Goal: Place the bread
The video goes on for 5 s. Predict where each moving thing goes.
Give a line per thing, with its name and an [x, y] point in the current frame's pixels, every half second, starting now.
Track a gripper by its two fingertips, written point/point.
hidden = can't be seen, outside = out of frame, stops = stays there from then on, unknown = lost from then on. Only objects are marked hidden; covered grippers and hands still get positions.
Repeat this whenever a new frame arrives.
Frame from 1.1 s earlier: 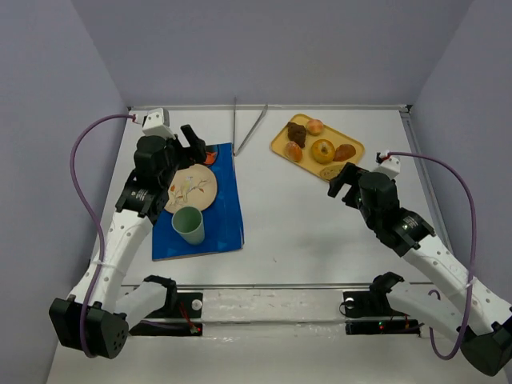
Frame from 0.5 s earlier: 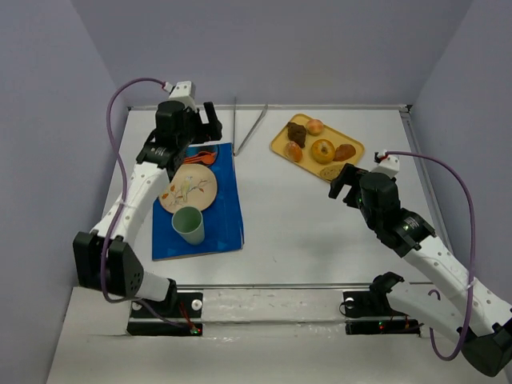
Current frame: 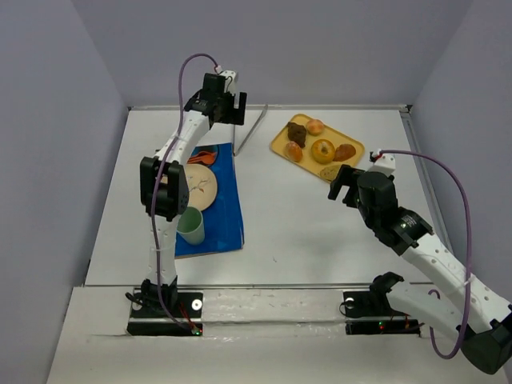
metal tongs: [244, 128] [244, 128] [244, 128] [244, 128] [245, 128] [245, 122] [247, 96] [264, 145] [272, 145] [281, 152] [285, 157]
robot's left gripper: [219, 115]/[243, 119] [228, 128]/[250, 133] [230, 137]/[252, 140] [232, 133]/[254, 136] [237, 133]/[250, 134] [242, 134]/[247, 135] [243, 96]/[249, 97] [256, 153]/[268, 155] [259, 149]/[277, 151] [269, 159]/[286, 161] [274, 166]/[290, 169]
robot's right gripper: [334, 180]/[362, 187] [335, 180]/[364, 187] [336, 183]/[365, 189] [338, 183]/[367, 190] [340, 184]/[369, 191] [344, 181]/[373, 189] [344, 182]/[372, 190] [343, 182]/[371, 190] [344, 184]/[372, 192] stops

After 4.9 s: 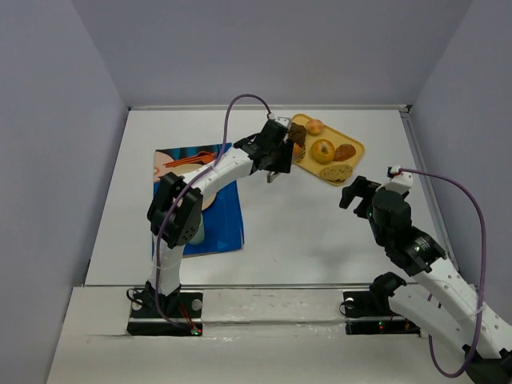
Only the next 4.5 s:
metal tongs: [286, 158] [285, 157] [250, 141] [189, 188] [190, 186] [188, 182] [224, 136] [250, 132] [251, 142] [251, 152]
orange oval bread roll: [294, 151] [294, 150] [256, 118] hidden hidden hidden [187, 186] stops
robot's left gripper: [273, 166]/[289, 168] [277, 165]/[288, 167] [241, 149]/[254, 148] [183, 197]/[195, 191] [182, 198]/[198, 190] [182, 191]/[196, 185] [212, 138]/[227, 134] [245, 141]/[262, 141] [236, 151]/[260, 150] [207, 122]/[237, 115]

